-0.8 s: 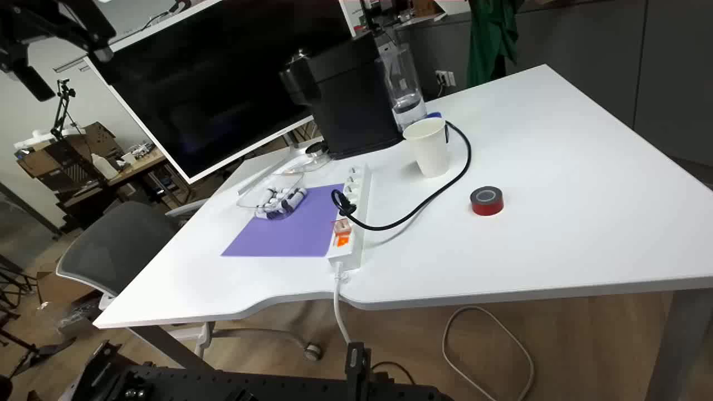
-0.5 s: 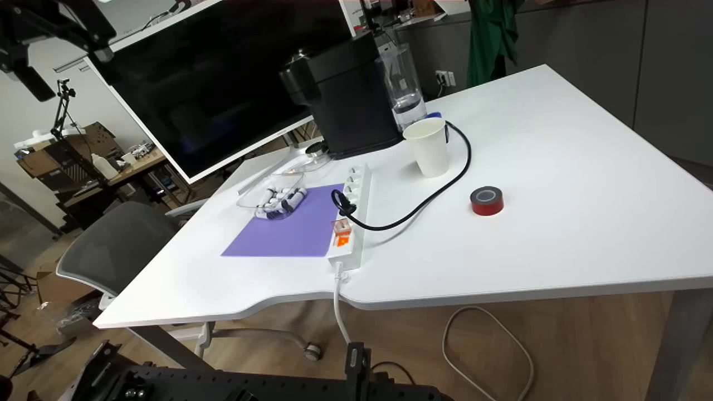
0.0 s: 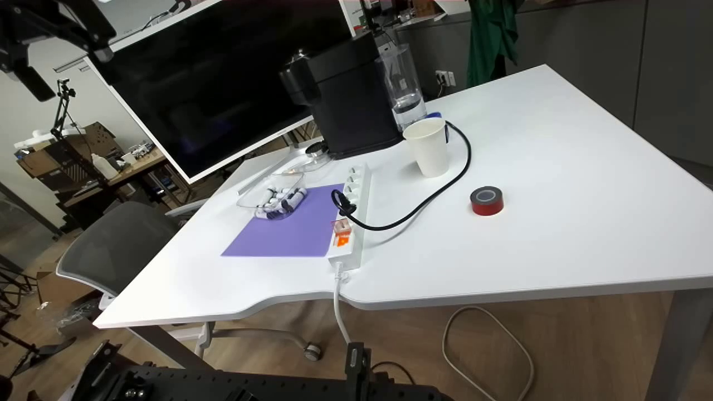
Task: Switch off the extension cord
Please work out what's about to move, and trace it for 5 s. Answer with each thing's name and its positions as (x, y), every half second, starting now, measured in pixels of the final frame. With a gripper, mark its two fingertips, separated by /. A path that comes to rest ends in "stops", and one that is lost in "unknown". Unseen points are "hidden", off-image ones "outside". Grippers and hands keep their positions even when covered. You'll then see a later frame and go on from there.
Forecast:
gripper: (115, 81)/(53, 96) (150, 86)/(95, 103) (236, 134)/(208, 141) (289, 180)/(286, 181) (317, 185)/(317, 185) (312, 205)/(312, 205) (322, 225)/(322, 225) (330, 237)/(330, 237) (339, 238)/(339, 238) stops

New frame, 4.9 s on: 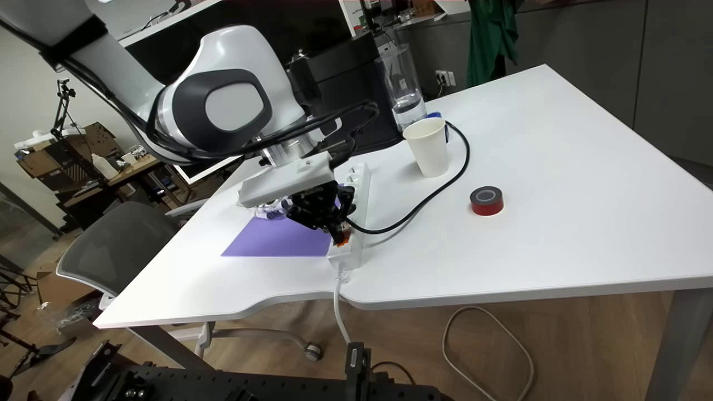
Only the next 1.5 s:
gripper: (342, 239)/(342, 239) (340, 237)/(340, 237) (308, 207)/(302, 209) (304, 175)/(270, 186)

